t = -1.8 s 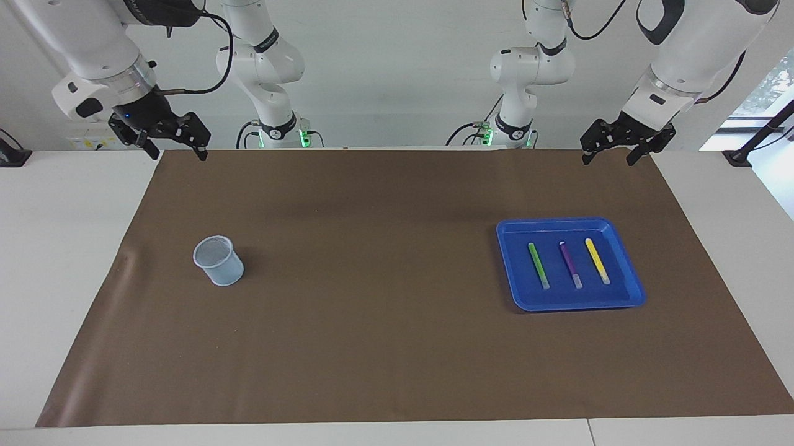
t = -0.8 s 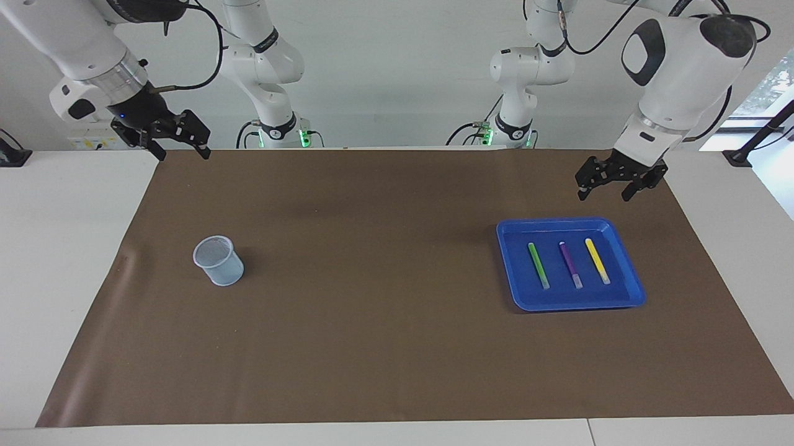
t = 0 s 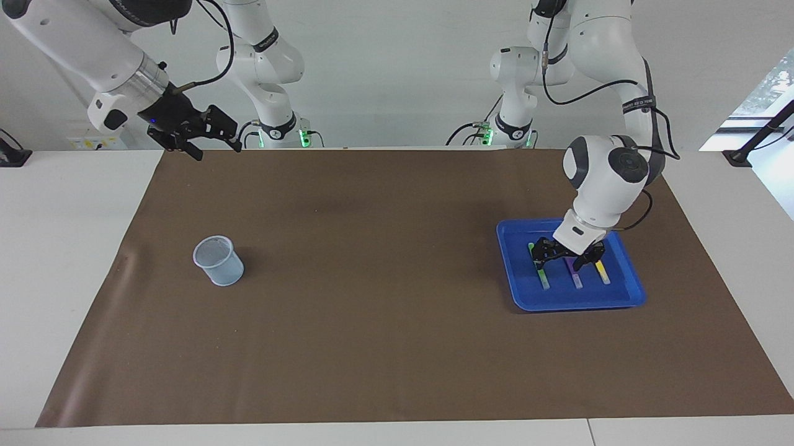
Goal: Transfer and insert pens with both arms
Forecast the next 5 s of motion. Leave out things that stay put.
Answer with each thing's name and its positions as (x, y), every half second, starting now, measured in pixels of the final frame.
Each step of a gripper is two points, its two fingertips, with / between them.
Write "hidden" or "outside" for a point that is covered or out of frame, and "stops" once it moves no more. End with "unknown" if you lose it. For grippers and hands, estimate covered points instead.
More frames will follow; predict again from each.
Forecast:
green pen: (538, 265) (538, 265) (543, 264) (546, 255) (531, 232) (479, 229) (425, 226) (383, 211) (381, 210) stops
robot's left gripper: (539, 267)/(573, 269) (531, 275)/(561, 276) (541, 278)/(548, 278) (550, 268)/(556, 267) (535, 244)/(540, 241) (470, 244)/(472, 240) (417, 234)/(418, 229) (394, 221)/(395, 217) stops
robot's right gripper: (203, 157)/(239, 149) (223, 157)/(255, 146) (241, 156)/(265, 143) (259, 156)/(278, 145) (304, 178)/(320, 170) (332, 185)/(349, 178) (353, 195)/(370, 189) (358, 200)/(372, 197) (359, 200)/(372, 197) (369, 201)/(375, 200) (370, 201)/(374, 200)

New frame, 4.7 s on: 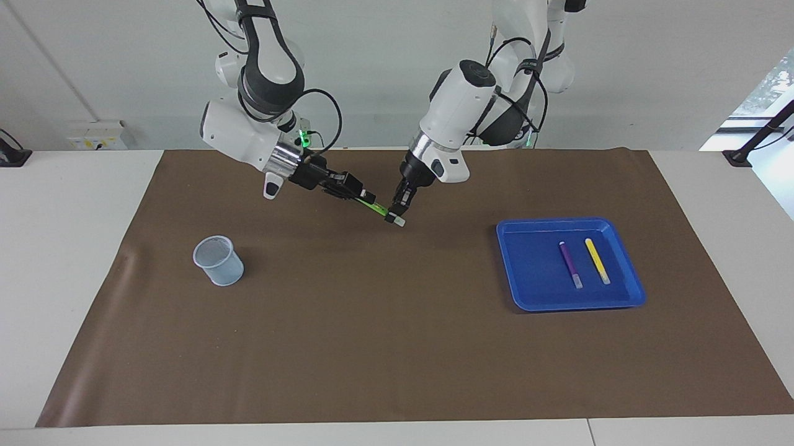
green pen: (378, 209) (376, 207) (297, 208) (223, 226) (212, 241) (213, 246) (217, 251) stops
purple pen: (571, 265) (571, 265) (571, 265) (571, 265) (571, 265) (571, 265) (569, 263) (564, 252) (520, 240) (455, 231) (398, 223)
robot's left gripper: (389, 220)/(390, 216) (387, 223)/(391, 213) (420, 239)/(440, 223) (482, 247)/(512, 243) (545, 257)/(579, 259) (557, 273)/(588, 274) (568, 275)/(574, 276) (566, 261)/(572, 260) (512, 244)/(516, 241) (444, 240)/(446, 236) (405, 232)/(406, 228)
robot's right gripper: (370, 201)/(374, 200) (370, 200)/(374, 199) (292, 199)/(299, 197) (205, 222)/(215, 217) (199, 238)/(208, 234) (201, 242)/(212, 238) (191, 236)/(229, 219) (266, 214)/(300, 196) (320, 197)/(344, 188) (341, 200)/(357, 193) (349, 199)/(365, 193)

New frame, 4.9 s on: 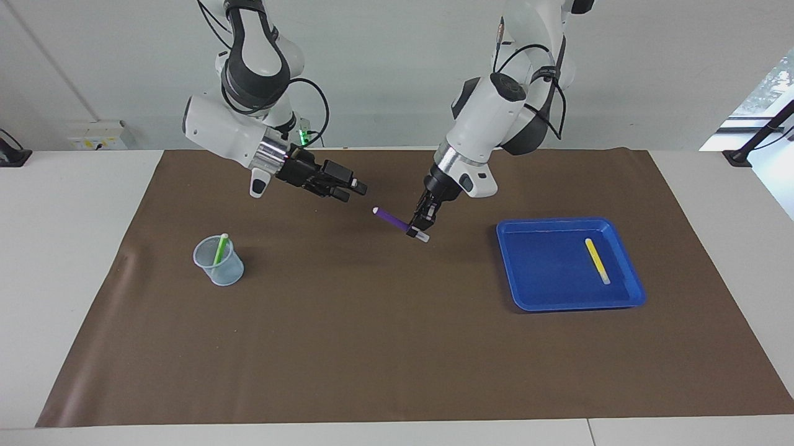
purple pen: (401, 224) (384, 216) (374, 210) (373, 209) (371, 208) (322, 206) (225, 226) (196, 246) (202, 243) (210, 250) (210, 250)
robot's left gripper: (410, 234)/(411, 230) (387, 222)/(388, 218) (381, 218)/(382, 215) (383, 220)/(384, 216) (387, 228)/(394, 214) (451, 256)/(472, 244) (538, 266)/(568, 263) (575, 264)/(607, 264) (586, 262)/(616, 262) (590, 266)/(600, 267) (595, 264)/(600, 263)
robot's right gripper: (349, 198)/(365, 191) (357, 200)/(370, 194) (358, 201)/(369, 196) (362, 201)/(366, 200) (355, 196)/(359, 195) (265, 198)/(272, 195) (186, 228)/(194, 223) (184, 240)/(192, 236) (186, 237)/(197, 231) (190, 236)/(226, 212) (288, 212)/(318, 195)

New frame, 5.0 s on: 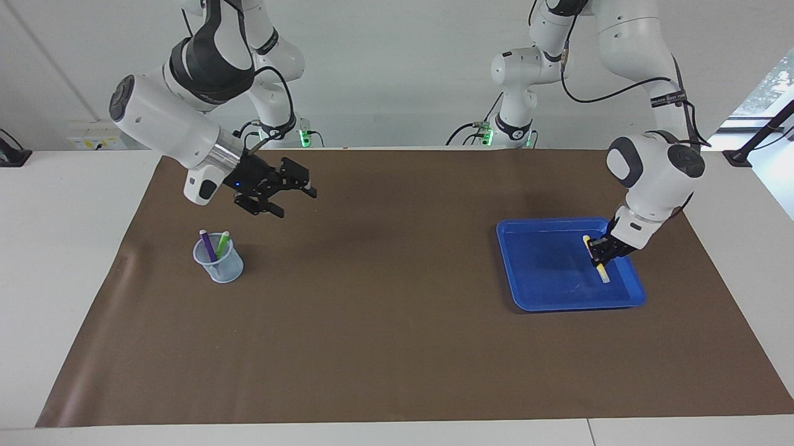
yellow pen: (595, 259) (534, 247) (471, 241) (416, 232) (385, 220) (378, 217) (379, 219) (380, 219) (375, 212) (295, 208) (233, 219)
robot's left gripper: (595, 264)/(600, 264) (548, 253)/(552, 250) (473, 247)/(474, 242) (415, 237)/(416, 232) (385, 224)/(386, 220) (382, 223)/(383, 219) (383, 224)/(384, 220) (384, 225)/(385, 221) (389, 227)/(399, 214) (445, 226)/(470, 213) (514, 230)/(545, 225)
robot's right gripper: (285, 213)/(315, 195) (340, 197)/(363, 191) (360, 200)/(380, 196) (358, 202)/(377, 198) (366, 205)/(381, 200) (366, 207)/(379, 203) (365, 208)/(376, 205) (368, 208)/(373, 207) (366, 205)/(371, 204) (288, 200)/(296, 197) (206, 213)/(215, 209)

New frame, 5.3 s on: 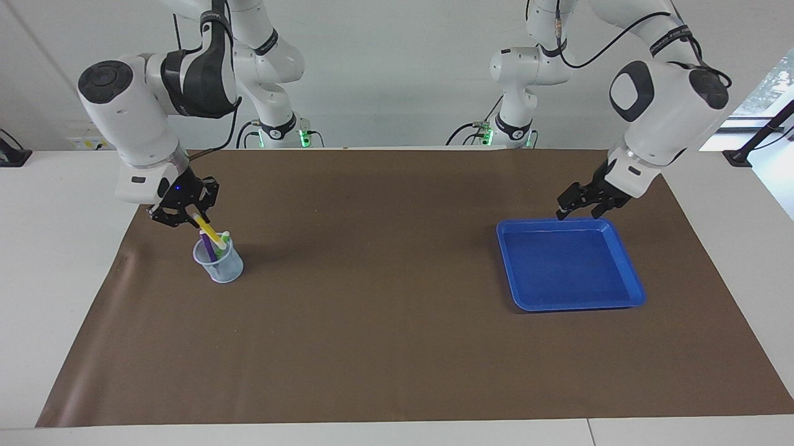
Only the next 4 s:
yellow pen: (208, 230) (208, 238) (209, 251) stops
robot's left gripper: (561, 217)/(593, 216) (597, 186)/(634, 186) (601, 165)/(641, 165) stops
robot's right gripper: (196, 226)/(205, 221) (194, 231)/(202, 226) (185, 234)/(208, 221) (175, 184)/(221, 170) (166, 160)/(213, 152) (163, 165)/(211, 158) (153, 162)/(201, 159) stops

